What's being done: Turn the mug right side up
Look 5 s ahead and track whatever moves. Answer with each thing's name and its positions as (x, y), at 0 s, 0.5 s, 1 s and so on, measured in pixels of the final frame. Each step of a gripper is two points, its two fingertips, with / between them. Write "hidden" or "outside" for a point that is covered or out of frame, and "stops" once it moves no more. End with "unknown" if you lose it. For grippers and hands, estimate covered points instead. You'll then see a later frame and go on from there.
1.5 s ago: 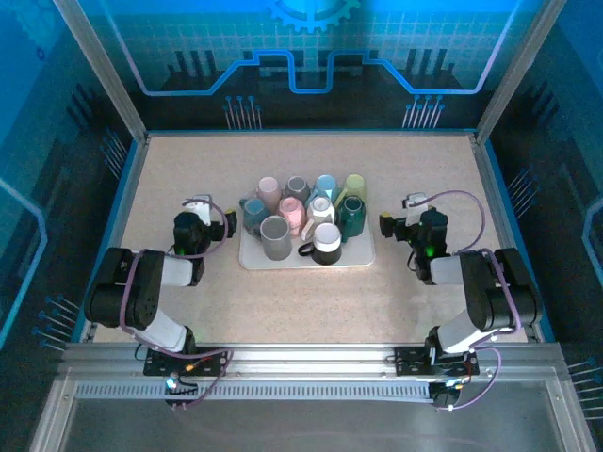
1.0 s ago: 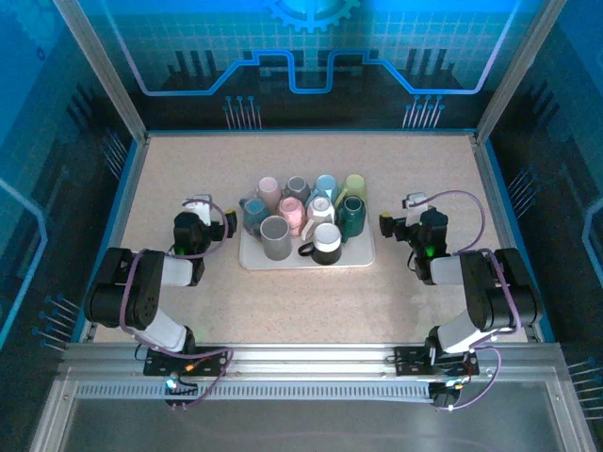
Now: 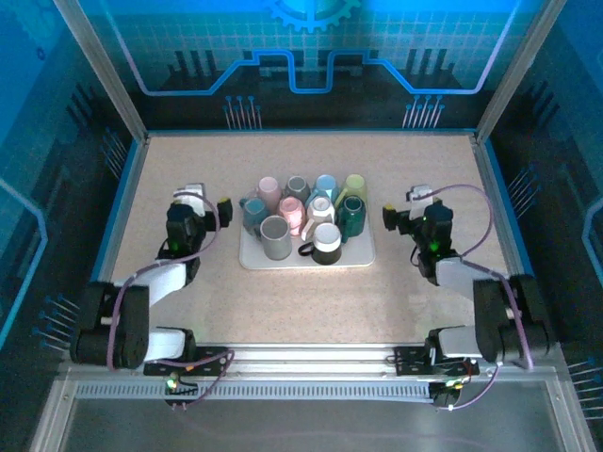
black and white mug: (325, 245) (325, 245) (325, 245) (325, 245) (325, 245) (325, 245) (326, 245) (328, 245) (329, 246) (324, 235) (318, 222)
robot's left gripper: (192, 198)/(225, 197) (234, 191)/(268, 206) (226, 247)/(262, 252) (240, 246)/(276, 249) (244, 239)/(280, 239) (223, 250)/(258, 242) (219, 258)/(253, 248) (245, 244)/(274, 235) (248, 249)/(275, 239) (264, 250)/(284, 233) (292, 226)/(294, 207)
robot's right gripper: (390, 206)/(423, 200) (342, 207)/(378, 189) (359, 244)/(393, 234) (345, 258)/(377, 248) (321, 237)/(356, 236) (313, 233)/(347, 237) (317, 231)/(342, 234) (317, 232)/(341, 233) (323, 233)/(345, 236) (331, 227)/(352, 227) (325, 214)/(340, 209)

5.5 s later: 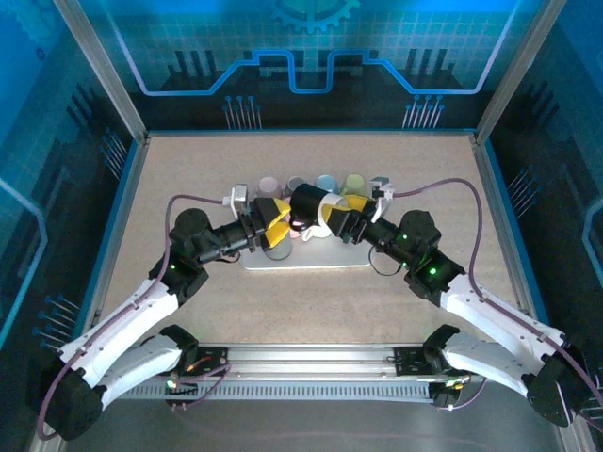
black and white mug: (316, 206) (319, 193) (308, 204) (296, 214) (280, 237) (263, 268) (255, 274) (253, 272) (252, 267) (251, 255) (249, 247)
tall light gray mug: (276, 237) (276, 237) (276, 237) (276, 237) (276, 237) (276, 237) (276, 237) (276, 237) (275, 234) (274, 224) (274, 216)
bright pink mug: (292, 216) (292, 216) (292, 216) (292, 216) (292, 216) (292, 216) (292, 216) (292, 216) (292, 213) (293, 206) (294, 201)
white tray: (307, 232) (307, 232) (307, 232) (307, 232) (307, 232) (307, 232) (307, 232) (307, 232) (308, 229) (309, 224) (311, 219)
teal blue mug: (255, 216) (255, 216) (255, 216) (255, 216) (255, 216) (255, 216) (255, 216) (255, 216) (256, 212) (259, 200) (262, 192)
pale pink mug: (269, 194) (269, 194) (269, 194) (269, 194) (269, 194) (269, 194) (269, 194) (269, 194) (272, 191) (276, 182) (280, 175)
dark gray mug: (297, 193) (297, 193) (297, 193) (297, 193) (297, 193) (297, 193) (297, 193) (297, 193) (298, 191) (302, 185) (306, 180)
robot's left gripper: (291, 223)/(290, 206) (298, 222)/(295, 204) (305, 217)/(302, 208) (295, 224)/(295, 222) (256, 249)/(259, 249) (251, 287)/(256, 289) (246, 286)/(250, 287) (248, 284)/(253, 284) (247, 279)/(251, 279) (248, 269)/(252, 269) (250, 258)/(255, 258)
robot's right gripper: (326, 204)/(340, 198) (330, 197)/(344, 187) (323, 202)/(335, 190) (318, 213)/(332, 195) (322, 214)/(340, 196) (322, 231)/(343, 217) (337, 239)/(338, 239) (342, 257)/(342, 256) (349, 272)/(350, 272) stops

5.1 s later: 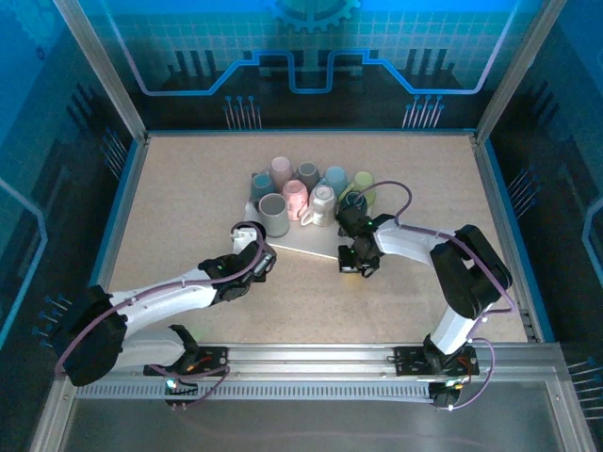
white tray: (311, 218) (311, 218) (311, 218) (310, 210) (310, 203) stops
white mug: (320, 206) (320, 206) (320, 206) (322, 197) (323, 190) stops
dark green mug: (353, 212) (353, 212) (353, 212) (353, 199) (353, 189) stops
light blue mug: (334, 183) (334, 183) (334, 183) (330, 174) (328, 167) stops
light green mug: (361, 189) (361, 189) (361, 189) (358, 177) (355, 167) stops
robot's left gripper: (250, 258)/(255, 258) (249, 260)/(256, 260) (241, 265)/(260, 265) (236, 257)/(262, 255) (249, 216)/(283, 216) (267, 207)/(299, 192) (266, 210)/(288, 183) (271, 210)/(291, 183) (273, 212)/(291, 185) stops
robot's right gripper: (351, 269)/(351, 269) (350, 268)/(351, 268) (351, 267)/(351, 267) (360, 245)/(361, 245) (350, 218)/(366, 219) (358, 221)/(380, 224) (361, 225)/(383, 228) (360, 227)/(383, 230) stops

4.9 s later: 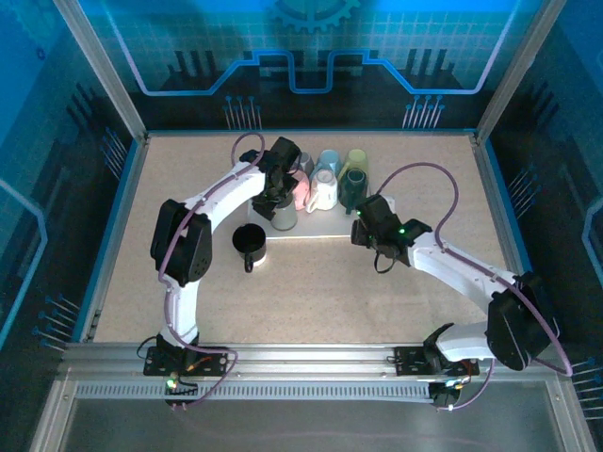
tall light gray mug: (282, 208) (280, 202) (296, 185) (305, 200) (315, 215) (318, 225) (320, 230) (323, 235) (323, 234) (345, 228) (345, 240)
robot's left gripper: (273, 211)/(288, 189) (269, 203)/(285, 181) (282, 173)/(311, 175) (297, 200)/(313, 229) (310, 218)/(316, 243) (311, 227)/(313, 250) (312, 231)/(313, 254) (318, 240)/(316, 263) (316, 239)/(314, 261) (304, 229)/(308, 263) (249, 217)/(282, 247)
robot's right gripper: (361, 231)/(381, 234) (368, 225)/(387, 227) (375, 205)/(395, 207) (371, 206)/(388, 214) (351, 216)/(358, 230) (352, 226)/(356, 237) (353, 232)/(357, 244) (342, 232)/(345, 239) (340, 234)/(341, 236) (365, 227)/(367, 228) (360, 245)/(363, 243)

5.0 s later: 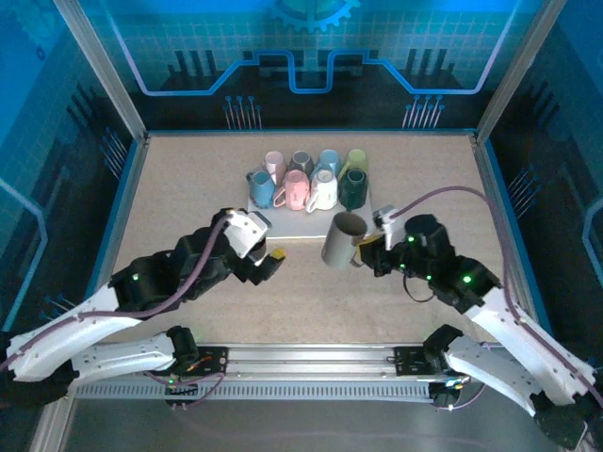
tall light gray mug: (345, 240) (313, 247) (285, 238) (284, 241) stops
robot's left gripper: (248, 217)/(281, 247) (211, 216)/(250, 234) (206, 213)/(245, 227) (204, 212)/(243, 225) (204, 212)/(244, 225) (203, 212)/(243, 225) (203, 212)/(243, 225) (223, 216)/(262, 231) (242, 206)/(279, 213) (252, 169)/(288, 165) (248, 161)/(282, 153)
robot's right gripper: (359, 245)/(362, 244) (319, 250)/(323, 248) (294, 244)/(297, 242) (294, 249)/(298, 247) (291, 250)/(294, 248) (286, 253)/(294, 249) (281, 251)/(295, 244) (298, 233)/(315, 224) (353, 216)/(370, 213) (374, 219)/(392, 219) (371, 225)/(388, 225)

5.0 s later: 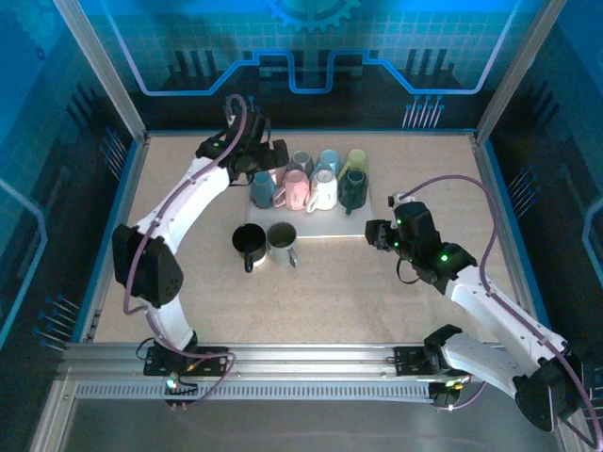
bright pink mug: (295, 190) (295, 190) (295, 190) (295, 191) (295, 193) (297, 195) (295, 193) (294, 191) (295, 174) (303, 154) (306, 147)
robot's left gripper: (248, 161)/(281, 153) (275, 167)/(304, 168) (283, 173)/(309, 176) (286, 178)/(311, 181) (290, 180)/(310, 183) (287, 183)/(312, 187) (290, 185)/(310, 188) (287, 187)/(305, 189) (282, 159)/(302, 157) (286, 157)/(294, 143) (289, 148)/(288, 132)
robot's right gripper: (371, 225)/(388, 225) (366, 229)/(383, 228) (364, 228)/(380, 227) (364, 227)/(380, 227) (363, 227)/(379, 226) (363, 227)/(380, 226) (364, 226)/(380, 225) (366, 223)/(382, 223) (367, 222)/(383, 221) (337, 201)/(349, 199) (329, 185)/(333, 187)

